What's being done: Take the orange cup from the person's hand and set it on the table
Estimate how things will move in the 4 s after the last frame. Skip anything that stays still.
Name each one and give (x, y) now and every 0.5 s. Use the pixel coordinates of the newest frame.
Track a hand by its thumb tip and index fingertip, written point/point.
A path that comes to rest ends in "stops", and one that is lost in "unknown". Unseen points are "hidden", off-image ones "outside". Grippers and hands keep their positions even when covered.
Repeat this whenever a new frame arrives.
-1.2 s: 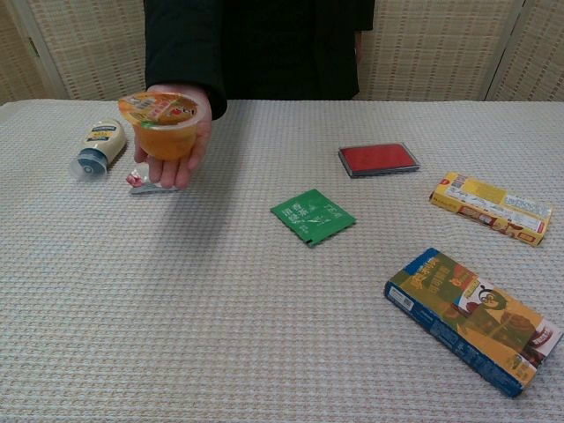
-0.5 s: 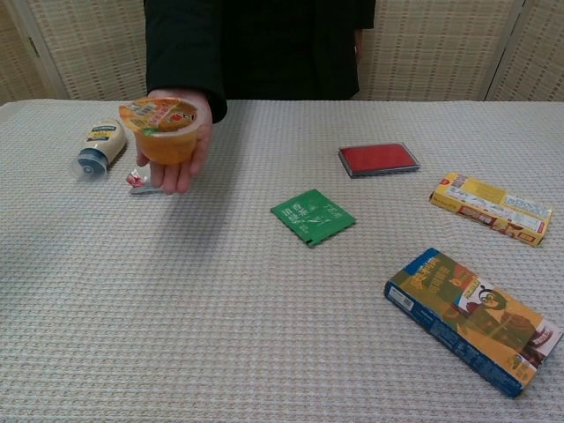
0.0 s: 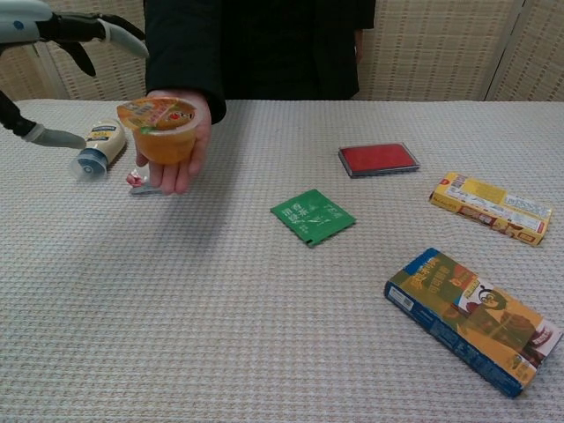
orange jelly cup: (164, 129) (164, 128) (168, 134) (173, 127) (177, 117) (72, 92) (46, 158) (76, 203) (115, 202)
left hand (robot): (85, 144)/(146, 55) (142, 145)/(199, 74) (158, 157)/(203, 105) (167, 151)/(206, 100) (175, 140)/(211, 86) (69, 121)/(107, 62) (41, 184)/(71, 140) (73, 225)/(98, 186) (40, 209)/(67, 124)
hand (human) on the right: (141, 164)/(155, 185) (141, 164)/(156, 185) (145, 169)/(160, 191) (150, 168)/(168, 188) (155, 165)/(175, 182) (144, 159)/(165, 178) (141, 157)/(161, 178) (142, 158)/(159, 178) (148, 158)/(166, 178)

